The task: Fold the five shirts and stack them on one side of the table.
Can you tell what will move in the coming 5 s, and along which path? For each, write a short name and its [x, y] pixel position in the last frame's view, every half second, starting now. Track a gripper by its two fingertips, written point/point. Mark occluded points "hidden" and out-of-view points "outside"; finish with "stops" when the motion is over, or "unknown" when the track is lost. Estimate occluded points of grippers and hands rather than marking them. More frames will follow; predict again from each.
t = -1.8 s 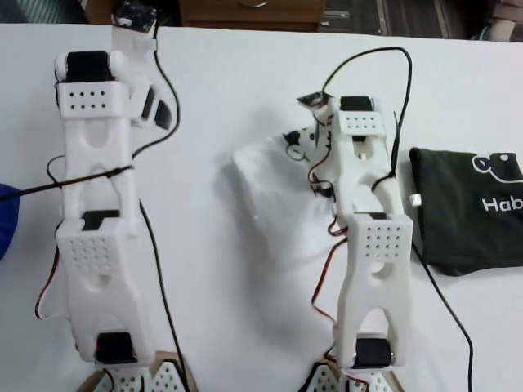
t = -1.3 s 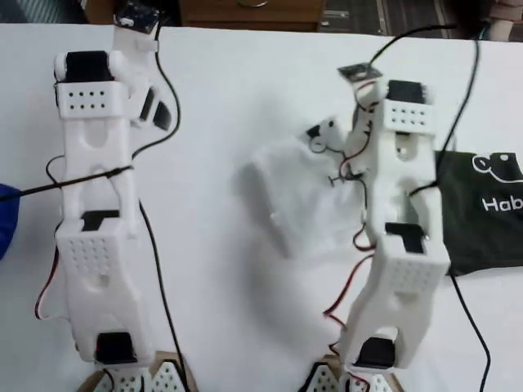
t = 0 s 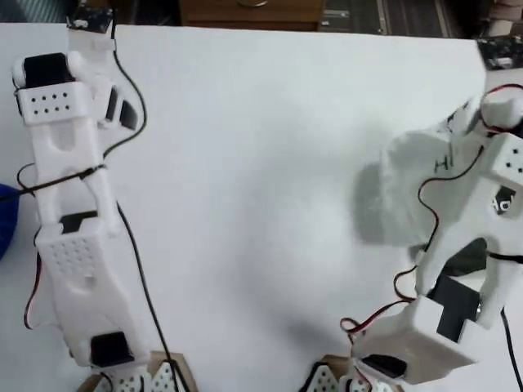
white printed shirt: [451, 176] [470, 180] [482, 193] [487, 201] [492, 204] [491, 203] [490, 203] stops
left gripper: [134, 129]/[125, 131] [134, 129]/[125, 131] [134, 129]/[125, 131] [134, 129]/[125, 131] [134, 129]/[125, 131] [134, 129]/[125, 131] [134, 129]/[125, 131] [133, 131]/[124, 132] [131, 133]/[122, 135] [116, 144]/[107, 146] [110, 153]/[101, 154]
right gripper: [479, 139]/[487, 141] [509, 147]/[516, 150] [513, 165]/[521, 168] [515, 175]/[521, 178] [515, 181]/[521, 185] [490, 179]/[504, 182] [466, 176]/[485, 180] [459, 176]/[477, 180] [503, 180]/[518, 185] [494, 174]/[508, 179] [487, 173]/[502, 178]

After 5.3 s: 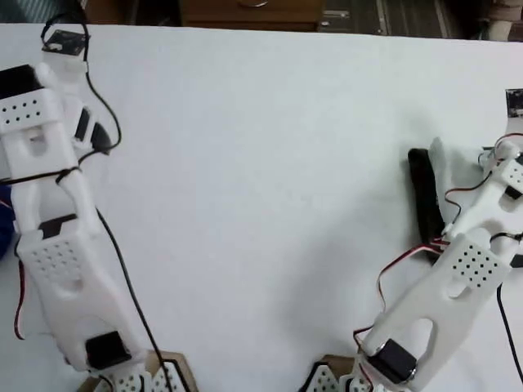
red shirt: hidden hidden hidden hidden hidden hidden hidden hidden [24, 126] [102, 149] [164, 168]
left gripper: [109, 154]/[100, 155] [99, 155]/[90, 157] outside outside outside outside outside outside [30, 145]/[22, 147] [125, 137]/[117, 140] [192, 137]/[184, 140]
right gripper: [485, 176]/[500, 181] [485, 175]/[500, 180] [464, 165]/[479, 169] [443, 155]/[458, 158] [428, 169]/[441, 170] [413, 182]/[425, 181] [397, 202]/[409, 199] [383, 249]/[394, 244] [370, 283]/[381, 278] [362, 268]/[374, 261] [346, 252]/[357, 243]

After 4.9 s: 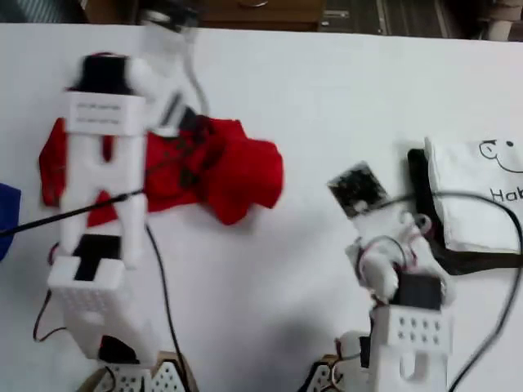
red shirt: [165, 168] [161, 168] [155, 166] [146, 162] [141, 161] [134, 155] stops
left gripper: [201, 131]/[193, 134] [157, 162]/[147, 165] [111, 181]/[101, 183] [69, 157]/[61, 161] [73, 164]/[65, 168] [80, 170]/[72, 174] [114, 174]/[106, 177] [131, 179]/[122, 181] [115, 182]/[107, 185] [98, 186]/[90, 188] [93, 188]/[85, 190]
right gripper: [356, 256]/[368, 248] [303, 236]/[315, 224] [254, 219]/[267, 202] [230, 207]/[242, 190] [228, 179]/[235, 171] [225, 143]/[231, 136] [229, 146]/[241, 134] [244, 156]/[255, 142] [235, 162]/[247, 147] [234, 156]/[243, 147] [241, 145]/[247, 139]

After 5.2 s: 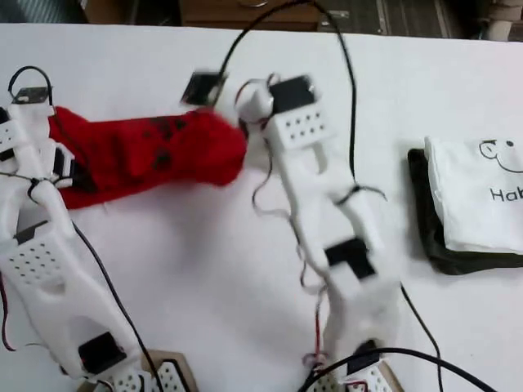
red shirt: [137, 154] [150, 168] [156, 174] [157, 175] [157, 174] [159, 170] stops
right gripper: [244, 140]/[250, 134] [255, 209]/[263, 200] [258, 247]/[271, 233] [256, 257]/[273, 239] [257, 236]/[269, 222] [270, 192]/[282, 179] [273, 204]/[285, 183] [273, 212]/[283, 186] [273, 205]/[281, 189] [272, 191]/[278, 182] [270, 191]/[279, 180]

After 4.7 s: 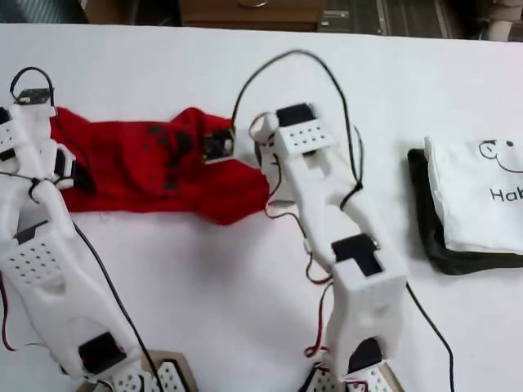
red shirt: [157, 167] [158, 171] [158, 172] [159, 173] [159, 173] [159, 173] [160, 173] [162, 168] [165, 160] [169, 152] [172, 149]
left gripper: [95, 190]/[87, 192] [101, 192]/[92, 193] [101, 192]/[92, 193] [100, 193]/[91, 194] [98, 192]/[90, 194] [97, 192]/[89, 194] [96, 192]/[88, 194] [92, 185]/[83, 187] [83, 172]/[75, 176] [75, 160]/[67, 165] [109, 181]/[93, 182]
right gripper: [271, 185]/[278, 176] [270, 196]/[279, 183] [268, 217]/[279, 199] [268, 234]/[279, 213] [274, 237]/[285, 216] [270, 236]/[280, 216] [274, 226]/[282, 214] [286, 197]/[293, 189] [300, 159]/[306, 151] [315, 120]/[320, 113] [325, 101]/[330, 95]

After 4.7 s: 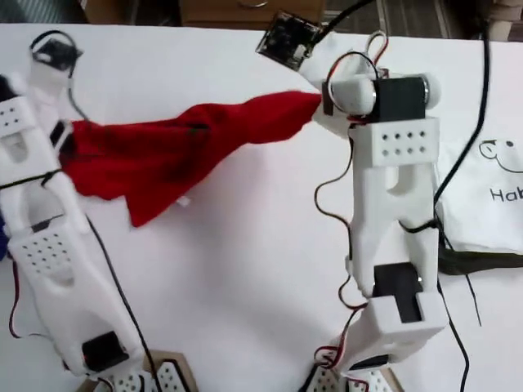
red shirt: [170, 149] [174, 148] [179, 144] [184, 138] [189, 132] [211, 135] [238, 139] [264, 197] [272, 205] [269, 176] [253, 172]
left gripper: [72, 155]/[64, 160] [134, 199]/[112, 197] [166, 213]/[139, 208] [155, 183]/[137, 182] [143, 153]/[134, 156] [116, 125]/[109, 128] [86, 97]/[78, 100] [30, 141]/[20, 131] [19, 134]/[7, 121] [34, 124]/[21, 110] [57, 129]/[45, 117]
right gripper: [320, 105]/[325, 98] [329, 99]/[333, 93] [335, 96]/[340, 90] [338, 95]/[343, 89] [341, 95]/[346, 88] [376, 77]/[382, 68] [418, 55]/[427, 43] [488, 124]/[505, 107] [501, 81]/[521, 65] [468, 43]/[485, 29] [384, 63]/[395, 52]

